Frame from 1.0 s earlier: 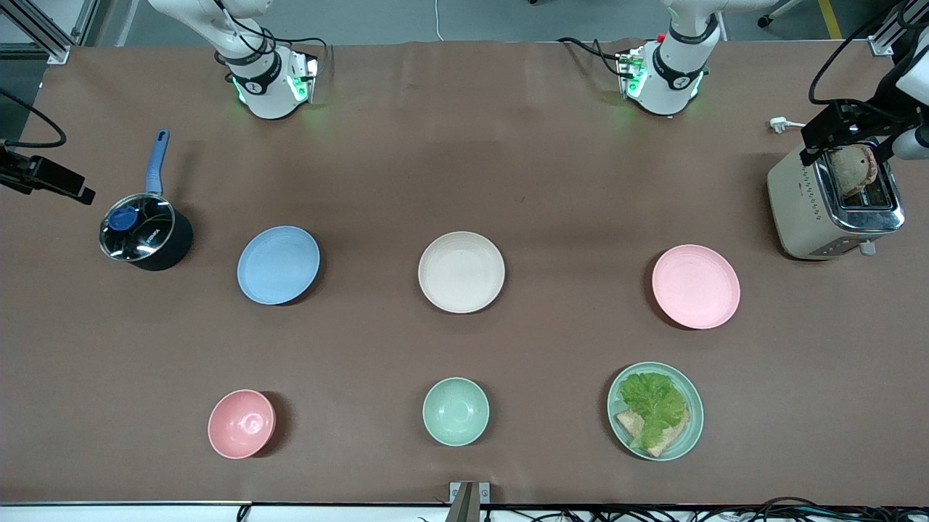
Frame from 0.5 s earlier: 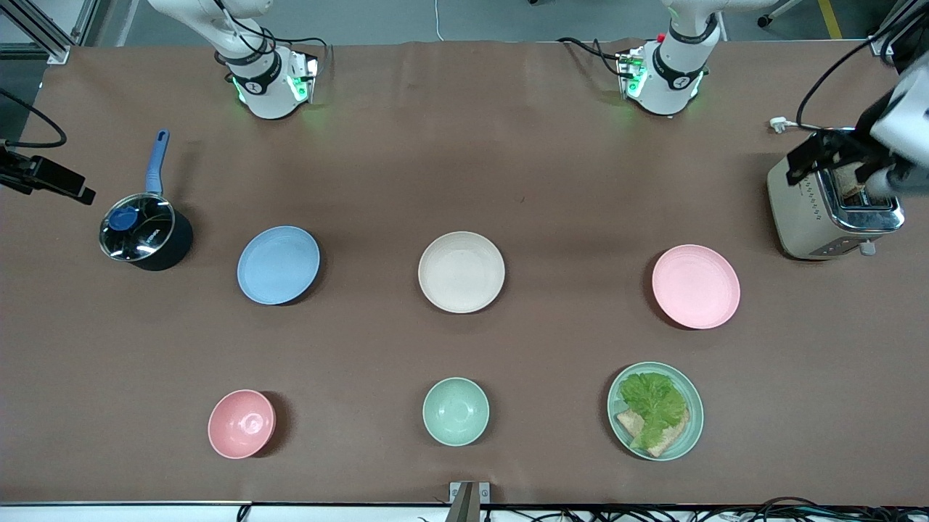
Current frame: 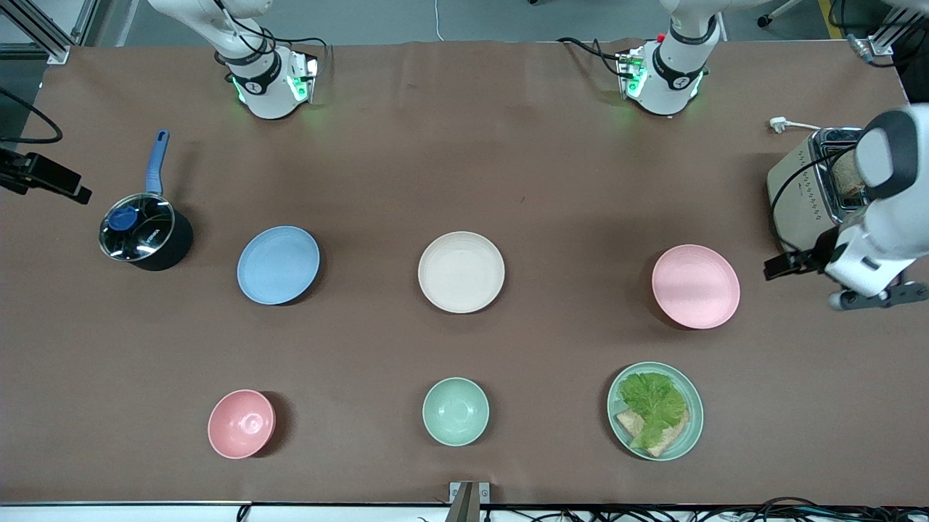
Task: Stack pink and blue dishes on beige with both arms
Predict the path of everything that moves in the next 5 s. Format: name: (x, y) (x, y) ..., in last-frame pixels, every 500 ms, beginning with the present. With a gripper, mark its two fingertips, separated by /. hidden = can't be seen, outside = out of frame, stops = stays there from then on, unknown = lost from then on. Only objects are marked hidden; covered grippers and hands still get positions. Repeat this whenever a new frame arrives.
pink plate: (695, 286) (695, 286) (695, 286) (693, 292) (681, 303) (633, 287) (521, 271) (495, 271) (469, 271) (462, 271) (462, 271)
blue plate: (279, 265) (279, 265) (279, 265) (279, 265) (279, 265) (280, 265) (286, 264) (301, 262) (315, 260) (386, 260) (441, 261)
robot's left gripper: (770, 274)/(817, 268) (749, 297)/(787, 291) (726, 300)/(754, 297) (728, 299)/(735, 299) (726, 301)/(728, 301) (686, 280)/(688, 280) (553, 261)/(555, 261) (504, 259)/(506, 259) (502, 261)/(506, 261) (508, 278)/(539, 274) (692, 288)/(745, 278)
robot's right gripper: (30, 189)/(87, 198) (75, 215)/(124, 212) (160, 266)/(193, 256) (210, 289)/(236, 276) (233, 288)/(256, 276) (247, 283)/(257, 278) (252, 279)/(255, 278) (242, 274)/(245, 273) (254, 267)/(256, 267) (347, 264)/(350, 264) (414, 260)/(418, 261)

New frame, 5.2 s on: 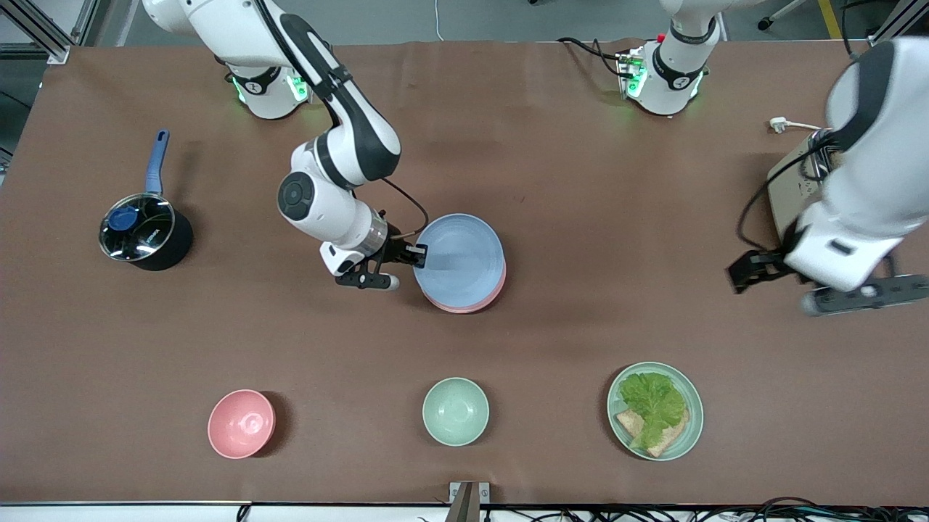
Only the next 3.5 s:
robot's left gripper: (741, 287)/(800, 278) (838, 222)/(914, 222) (829, 162)/(900, 162) (821, 152)/(890, 152) (821, 152)/(890, 152) (824, 152)/(892, 151) (821, 151)/(888, 149) (806, 149)/(872, 149)
robot's right gripper: (419, 263)/(423, 263) (427, 260)/(431, 261) (424, 263)/(427, 263) (413, 262)/(434, 264) (398, 268)/(433, 269) (260, 259)/(303, 260) (109, 217)/(161, 225) outside/(53, 181)

